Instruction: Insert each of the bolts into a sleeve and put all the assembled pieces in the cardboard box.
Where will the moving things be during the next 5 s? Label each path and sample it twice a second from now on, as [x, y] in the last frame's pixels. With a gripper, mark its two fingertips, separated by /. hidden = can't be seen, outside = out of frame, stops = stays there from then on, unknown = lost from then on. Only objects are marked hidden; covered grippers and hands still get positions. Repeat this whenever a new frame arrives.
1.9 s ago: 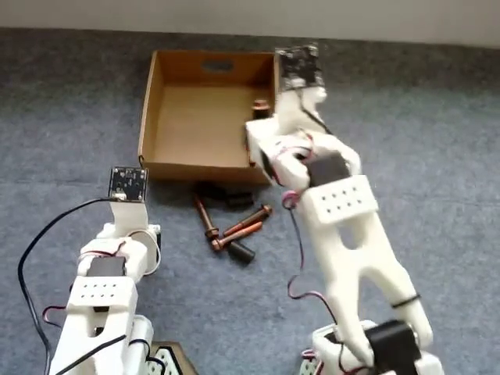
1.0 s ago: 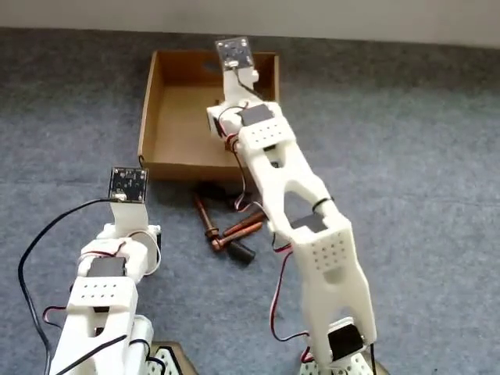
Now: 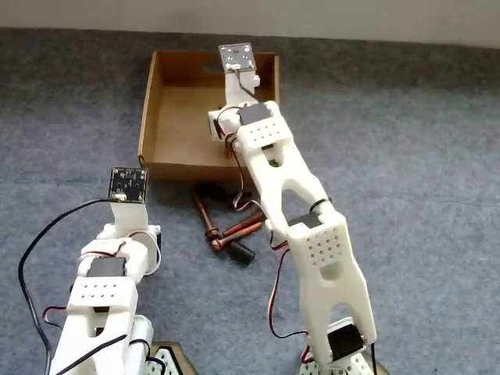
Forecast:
right gripper: [218, 130]/[233, 128] [218, 139]/[235, 135] [219, 134]/[239, 131] [223, 98]/[247, 96] [264, 89]/[290, 84] [288, 122]/[316, 116] [252, 235]/[272, 220] [236, 265]/[251, 246] [231, 260]/[246, 242] [231, 259]/[243, 240] [234, 266]/[241, 246]

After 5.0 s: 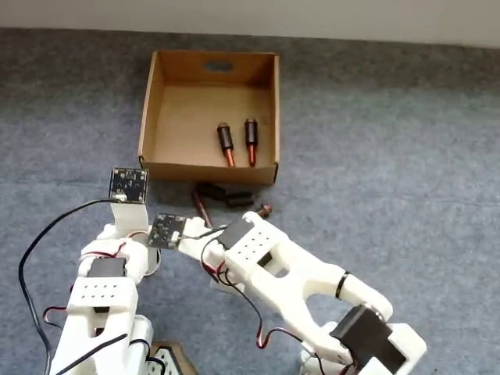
left gripper: [137, 242]/[143, 242] [137, 242]/[143, 242] [115, 240]/[120, 239] [95, 240]/[101, 238] [91, 240]/[97, 237] [91, 240]/[97, 237] [91, 240]/[97, 237] [91, 240]/[97, 237] [91, 240]/[97, 237] [94, 239]/[99, 237] [107, 236]/[112, 235]
right gripper: [234, 266]/[241, 246] [228, 261]/[237, 240] [227, 261]/[236, 240] [224, 265]/[231, 244] [216, 272]/[221, 250] [222, 269]/[225, 250] [230, 262]/[234, 248] [261, 259]/[271, 248] [290, 261]/[303, 254] [291, 260]/[305, 254] [304, 250]/[318, 244]

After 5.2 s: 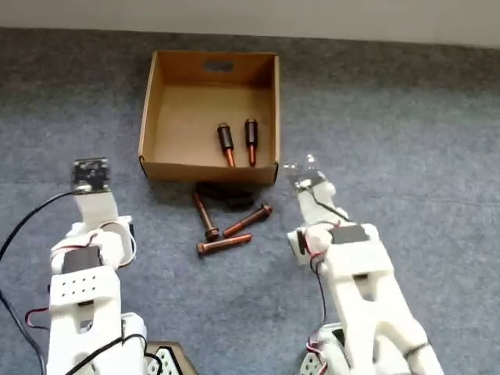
copper bolt: [224, 245] [224, 245] [224, 245] [224, 245] [224, 245] [224, 245] [224, 245] [211, 252] [189, 263] [178, 277] [178, 272]
left gripper: [112, 234]/[117, 234] [156, 235]/[161, 238] [201, 236]/[205, 243] [203, 233]/[210, 249] [200, 236]/[207, 258] [200, 238]/[207, 261] [203, 241]/[209, 260] [192, 248]/[196, 264] [171, 259]/[173, 272] [158, 266]/[161, 280] [154, 242]/[166, 258]
right gripper: [309, 245]/[323, 240] [310, 232]/[324, 228] [311, 218]/[326, 217] [318, 215]/[334, 215] stops

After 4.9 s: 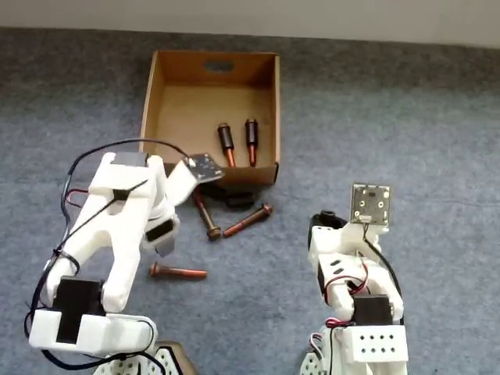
copper bolt: [178, 272] [178, 272] [178, 269] [179, 267] [179, 266] [179, 266] [179, 266] [179, 264] [177, 255] [168, 253] [170, 255]
left gripper: [155, 238]/[164, 255] [149, 259]/[172, 273] [148, 261]/[173, 263] [148, 262]/[175, 254] [153, 246]/[183, 237] [164, 265]/[193, 265] [172, 263]/[205, 257] [159, 273]/[201, 261] [162, 258]/[190, 254] [159, 250]/[181, 252] [163, 245]/[184, 248]

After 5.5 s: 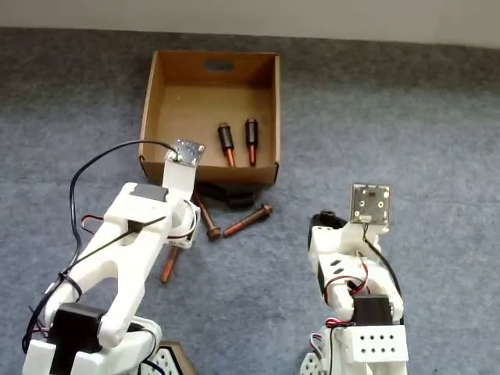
black sleeve: [327, 221] [327, 223] [327, 223] [327, 223] [327, 223] [327, 223] [327, 223] [327, 223] [327, 223] [317, 227] [317, 228]
copper bolt: [173, 256] [173, 256] [173, 256] [173, 256] [173, 256] [173, 256] [173, 256] [176, 255] [168, 248] [166, 213] [161, 180]
left gripper: [167, 240]/[187, 244] [166, 243]/[186, 249] [165, 245]/[185, 251] [165, 245]/[185, 251] [165, 241]/[186, 248] [167, 240]/[186, 247] [168, 241]/[186, 247] [174, 243]/[186, 247] [167, 234]/[179, 237] [164, 197]/[175, 200] [156, 164]/[170, 167]
right gripper: [319, 218]/[335, 219] [318, 220]/[335, 220] [318, 220]/[334, 221] [318, 220]/[334, 221] [318, 220]/[334, 221] [318, 220]/[334, 221] [318, 220]/[334, 221] [318, 220]/[334, 221] [318, 220]/[334, 221] [309, 225]/[326, 225] [308, 225]/[325, 225]

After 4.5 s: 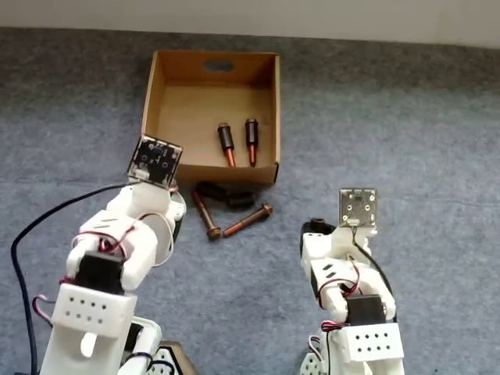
black sleeve: [317, 227] [317, 228] [303, 216] [280, 191] [271, 177] [269, 173] [270, 174] [270, 177] stops
copper bolt: [166, 213] [161, 180] [176, 154] [219, 145] [265, 140] [255, 137] [259, 141] [261, 142] [262, 144] [264, 154] [263, 164]
left gripper: [164, 197]/[175, 200] [156, 164]/[170, 167] [167, 141]/[184, 144] [211, 132]/[228, 135] [259, 120]/[276, 127] [248, 118]/[266, 123] [252, 123]/[270, 128] [255, 124]/[273, 129] [256, 126]/[274, 131] [259, 137]/[275, 143] [257, 148]/[273, 154]
right gripper: [309, 225]/[326, 225] [308, 225]/[325, 225] [295, 213]/[312, 212] [271, 188]/[289, 184] [262, 176]/[279, 170] [261, 173]/[277, 166] [262, 173]/[278, 166] [262, 176]/[278, 170] [261, 176]/[278, 171] [260, 179]/[277, 174] [260, 180]/[277, 175]

